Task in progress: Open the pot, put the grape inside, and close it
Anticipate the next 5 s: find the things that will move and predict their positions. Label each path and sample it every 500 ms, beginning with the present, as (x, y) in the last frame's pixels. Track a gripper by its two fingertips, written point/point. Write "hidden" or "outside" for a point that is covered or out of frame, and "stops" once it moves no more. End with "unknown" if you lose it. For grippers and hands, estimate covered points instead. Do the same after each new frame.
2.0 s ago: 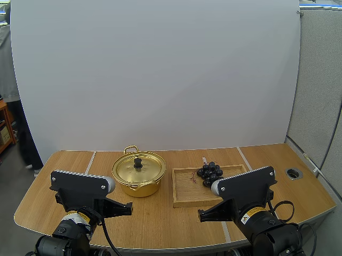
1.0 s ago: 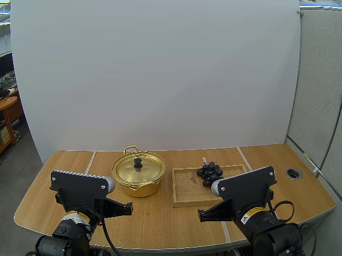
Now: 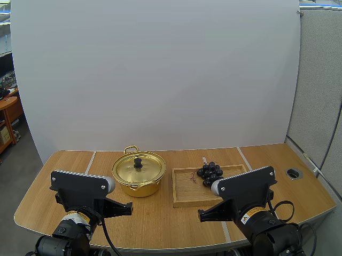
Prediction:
left gripper: (93, 183)/(97, 184) (83, 159)/(88, 160) (60, 81)/(66, 79) (65, 68)/(72, 68) (76, 71)/(83, 71) (95, 98)/(103, 98) (114, 126)/(123, 124) (123, 142)/(133, 139) (126, 148)/(137, 147) (131, 152)/(141, 155) (133, 159)/(144, 165)
right gripper: (224, 187)/(228, 186) (229, 170)/(234, 169) (243, 90)/(248, 89) (247, 81)/(253, 80) (245, 86)/(254, 84) (234, 112)/(248, 110) (223, 138)/(242, 135) (218, 149)/(243, 145) (217, 149)/(246, 144) stops

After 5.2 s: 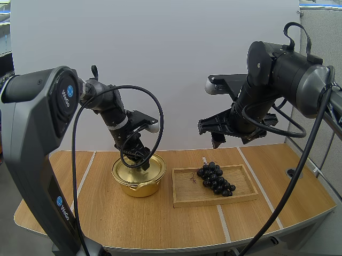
gold pot lid with black knob: (138, 167) (139, 167) (138, 152) (132, 103) (117, 31) (112, 17) (106, 3) (105, 0) stops
bunch of dark grapes: (215, 179) (215, 179) (215, 179) (215, 179) (215, 179) (215, 179) (215, 179) (215, 179) (215, 179) (214, 177) (210, 168)
left gripper: (133, 162)/(145, 169) (134, 163)/(142, 167) (134, 149)/(140, 151) (129, 102)/(135, 104) (115, 33)/(122, 34) outside outside outside outside outside outside
right gripper: (215, 148)/(244, 144) (215, 148)/(244, 144) (215, 148)/(244, 143) (215, 147)/(244, 143) (214, 146)/(242, 141) (212, 159)/(237, 154) (211, 173)/(232, 168) (209, 180)/(228, 174) (207, 185)/(224, 178) (206, 183)/(220, 177) (202, 174)/(213, 168)

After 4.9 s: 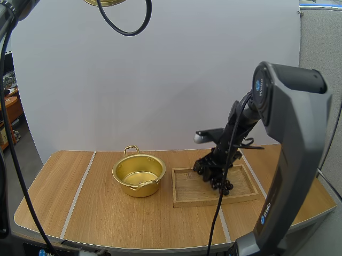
bunch of dark grapes: (213, 175) (195, 139) (176, 143) (157, 156) (142, 167) (140, 173) stops
right gripper: (206, 181)/(217, 175) (187, 145)/(198, 140) (168, 149)/(179, 143) (149, 162)/(160, 156) (134, 174)/(144, 168) (134, 183)/(145, 176) (130, 159)/(146, 152) (126, 136)/(147, 127) (140, 124)/(159, 117) (180, 129)/(178, 106) (200, 149)/(190, 122)

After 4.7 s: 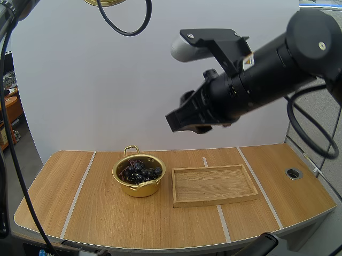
gold pot lid with black knob: (105, 0) (105, 0) (105, 0) (105, 0) (108, 2) (112, 5) (114, 19) (118, 55) (124, 101) (132, 139) (136, 157)
left gripper: outside outside outside outside outside outside (108, 14)/(116, 16) (112, 51)/(120, 52) (120, 96)/(127, 98) (129, 134)/(135, 136) (132, 153)/(139, 154)
right gripper: (199, 133)/(185, 100) (200, 159)/(193, 138) (202, 188)/(195, 170) (206, 198)/(198, 181) (206, 194)/(198, 177) (205, 184)/(197, 168) (204, 178)/(196, 163) stops

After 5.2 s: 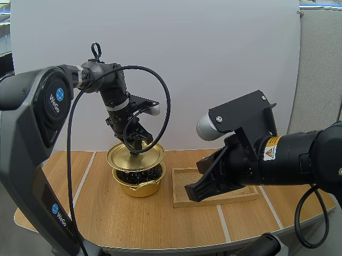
gold pot lid with black knob: (136, 156) (137, 161) (137, 163) stops
left gripper: (132, 152)/(138, 153) (133, 157)/(140, 158) (134, 159)/(140, 160) (134, 161)/(140, 162) (134, 162)/(140, 163) (134, 159)/(140, 160) (135, 161)/(141, 162) (134, 161)/(143, 163) (133, 160)/(144, 164) (129, 150)/(144, 155) (118, 106)/(135, 108)

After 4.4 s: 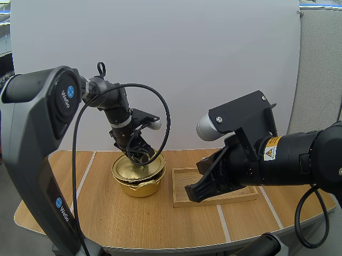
left gripper: (131, 159)/(145, 165) (120, 115)/(136, 118) (109, 71)/(128, 71) (98, 27)/(119, 23) outside outside outside outside (53, 100)/(66, 99) (79, 143)/(88, 143) (87, 168)/(96, 168)
right gripper: (205, 179)/(197, 164) (205, 179)/(197, 164) (205, 179)/(197, 164) (205, 179)/(197, 164) (205, 180)/(197, 165) (205, 179)/(198, 164) (217, 118)/(226, 113) (226, 101)/(236, 97) (226, 115)/(237, 113) (223, 160)/(231, 159) (220, 183)/(227, 181)

